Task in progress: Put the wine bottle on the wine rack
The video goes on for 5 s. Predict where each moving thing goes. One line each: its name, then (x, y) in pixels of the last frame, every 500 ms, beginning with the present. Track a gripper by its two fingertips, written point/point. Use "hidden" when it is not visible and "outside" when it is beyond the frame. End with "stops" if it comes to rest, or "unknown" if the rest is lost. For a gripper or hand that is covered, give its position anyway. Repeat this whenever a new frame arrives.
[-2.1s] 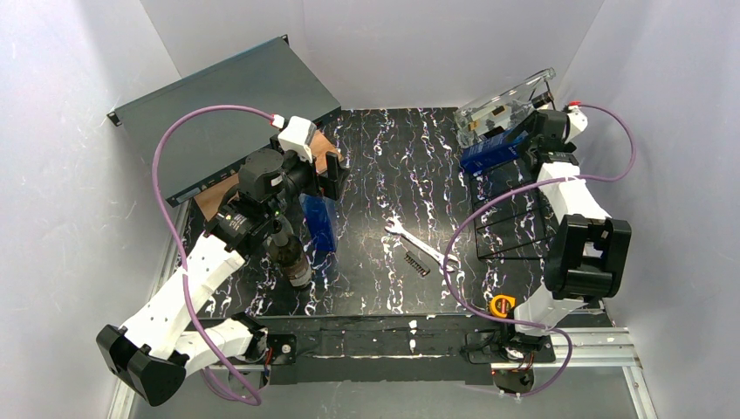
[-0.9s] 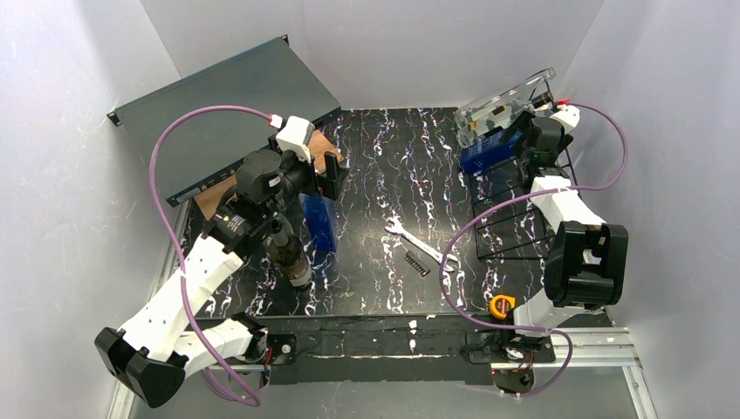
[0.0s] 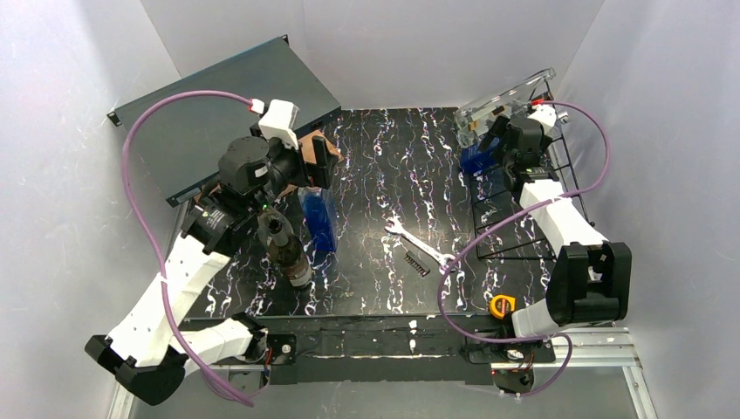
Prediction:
blue square glass bottle: (318, 216) (318, 216) (318, 216) (318, 216) (326, 214) (349, 216) (363, 230) (359, 238) (358, 238) (361, 236) (366, 234)
robot's left gripper: (299, 144)/(336, 156) (296, 180)/(333, 185) (302, 192)/(336, 197) (310, 194)/(331, 198) (324, 190)/(344, 198) (350, 182)/(364, 197) (362, 200)/(369, 219) (360, 202)/(366, 221) (360, 205)/(366, 225) (365, 203)/(370, 224) (368, 205)/(371, 226)
robot's right gripper: (488, 138)/(517, 154) (466, 142)/(496, 155) (445, 147)/(476, 154) (429, 168)/(459, 170) (406, 185)/(433, 180) (385, 212)/(406, 196) (378, 228)/(387, 204) (372, 242)/(377, 217) (361, 249)/(365, 224) (357, 246)/(365, 221) (356, 253)/(359, 227)

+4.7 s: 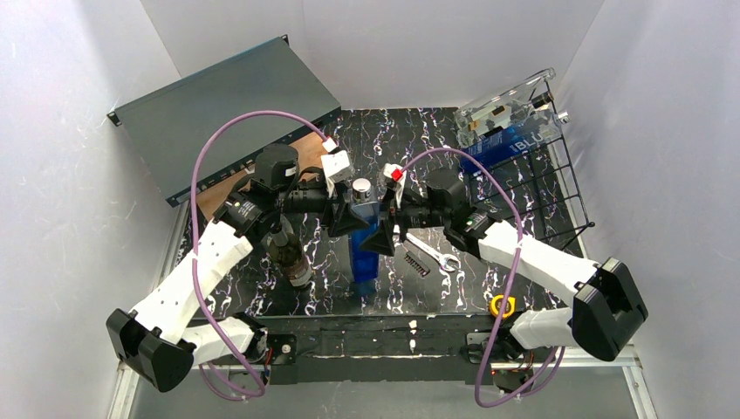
blue square glass bottle: (363, 234) (368, 235) (367, 235) (367, 232) (375, 224) (395, 206) (423, 172) (456, 153) (495, 152) (505, 158) (510, 161)
robot's left gripper: (365, 203)/(370, 223) (368, 204)/(371, 226) (367, 204)/(371, 224) (362, 193)/(371, 217) (346, 166)/(369, 194) (319, 155)/(350, 177) (315, 155)/(347, 175) (317, 158)/(349, 177) (319, 160)/(350, 178) (320, 160)/(352, 178) (324, 163)/(355, 181)
robot's right gripper: (358, 246)/(365, 220) (356, 253)/(359, 227) (355, 252)/(357, 229) (353, 245)/(357, 225) (356, 233)/(370, 219) (387, 198)/(413, 196) (416, 158)/(444, 165) (465, 136)/(489, 152) (494, 141)/(513, 161) (501, 139)/(516, 161) (502, 148)/(515, 170)

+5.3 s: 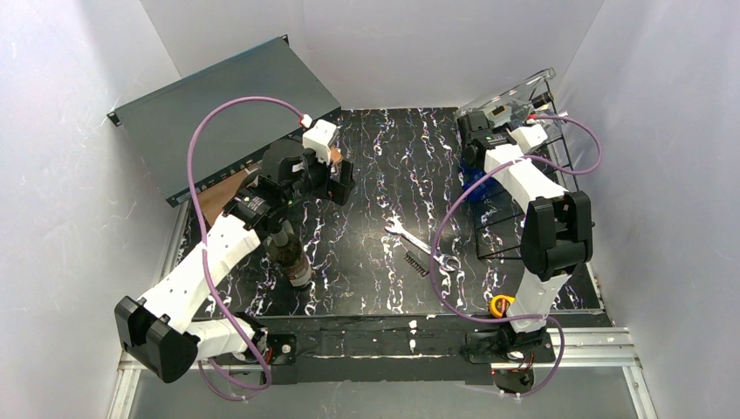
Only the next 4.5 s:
robot's left gripper: (325, 163)/(356, 181) (326, 163)/(357, 181) (327, 164)/(358, 181) (330, 165)/(360, 183) (330, 165)/(360, 182) (331, 165)/(361, 182) (331, 164)/(360, 182) (330, 164)/(360, 182) (327, 163)/(358, 180) (306, 175)/(339, 187)
robot's right gripper: (504, 150)/(515, 172) (507, 149)/(514, 173) (510, 151)/(517, 175) (515, 154)/(521, 178) (512, 153)/(523, 179) (510, 150)/(525, 178) (510, 151)/(527, 178) (507, 147)/(528, 174) (444, 153)/(476, 165) (421, 178)/(453, 182)

